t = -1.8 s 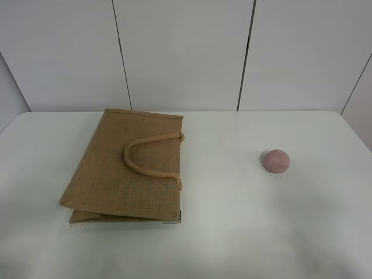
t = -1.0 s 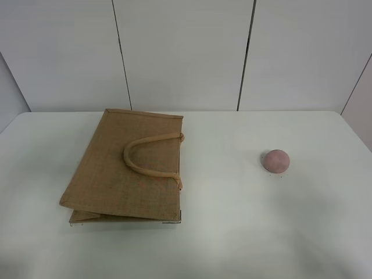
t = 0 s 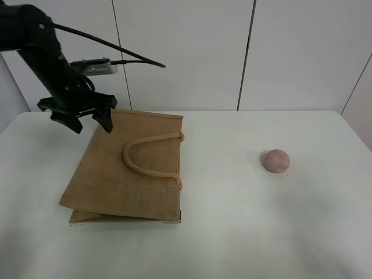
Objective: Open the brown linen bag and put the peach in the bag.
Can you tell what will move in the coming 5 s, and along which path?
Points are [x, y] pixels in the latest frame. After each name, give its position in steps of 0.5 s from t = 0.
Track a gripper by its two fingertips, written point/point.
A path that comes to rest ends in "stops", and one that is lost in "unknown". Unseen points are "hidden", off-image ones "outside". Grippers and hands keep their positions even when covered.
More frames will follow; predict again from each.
brown linen bag: [130, 167] [130, 167] [130, 167] [131, 168] [131, 169] [131, 166] [132, 164] [136, 160] [140, 156] [142, 153] [142, 153]
left gripper: [79, 133]/[109, 132] [107, 139]/[136, 141] [113, 150]/[140, 152] [117, 158]/[139, 160] [120, 155]/[137, 157] [119, 120]/[131, 122] [117, 85]/[124, 86] [116, 66]/[122, 67] [115, 50]/[121, 52] [115, 42]/[121, 44] [115, 42]/[121, 44]

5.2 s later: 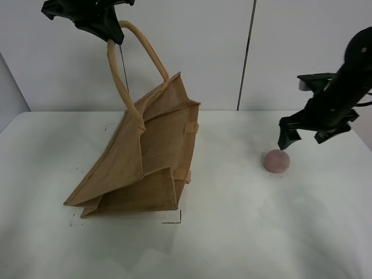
brown linen bag: [142, 153] [142, 153] [142, 153] [142, 153] [144, 153] [146, 153] [147, 154] [147, 154] [149, 155] stops
pink peach: [276, 161] [276, 161] [276, 161] [279, 162] [239, 151] [196, 139] [167, 135] [156, 140] [149, 145] [150, 153] [151, 162]
left gripper: [115, 42]/[121, 44] [115, 42]/[121, 44] [115, 42]/[121, 44] [115, 42]/[121, 44] [115, 39]/[121, 41] [115, 35]/[122, 37] [115, 34]/[122, 35] [116, 37]/[123, 39] stops
right gripper: [281, 149]/[319, 143] [263, 153]/[297, 148] [262, 165]/[292, 161] [278, 162]/[285, 159] [237, 152]/[240, 148] [194, 142]/[193, 136] [164, 138]/[162, 131] [153, 147]/[150, 140] [158, 151]/[160, 142] [190, 146]/[204, 131] [223, 141]/[249, 121]

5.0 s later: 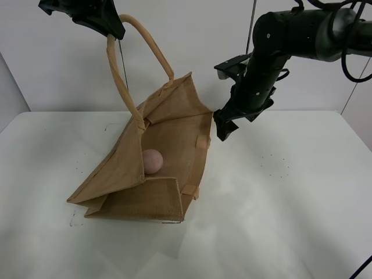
brown linen bag: [152, 156] [152, 156] [152, 156] [152, 156] [152, 156] [152, 156] [153, 163] [153, 172] stops
left gripper: [115, 38]/[122, 40] [115, 38]/[122, 40] [115, 38]/[122, 40] [115, 38]/[122, 40] [115, 38]/[122, 40] [115, 38]/[122, 40] [127, 66]/[134, 67] [147, 108]/[153, 110] [156, 134]/[163, 136] [140, 134]/[163, 136] [97, 134]/[123, 134]
right gripper: [223, 141]/[249, 121] [265, 137]/[299, 127] [303, 157]/[343, 152] [330, 195]/[371, 187] outside outside outside outside outside outside outside

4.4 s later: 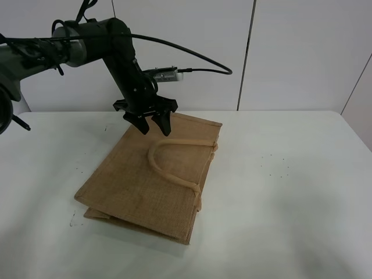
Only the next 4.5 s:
left gripper: [145, 134]/[167, 136] [103, 134]/[128, 135] [60, 134]/[88, 133] [37, 134]/[66, 133] outside outside outside outside outside outside

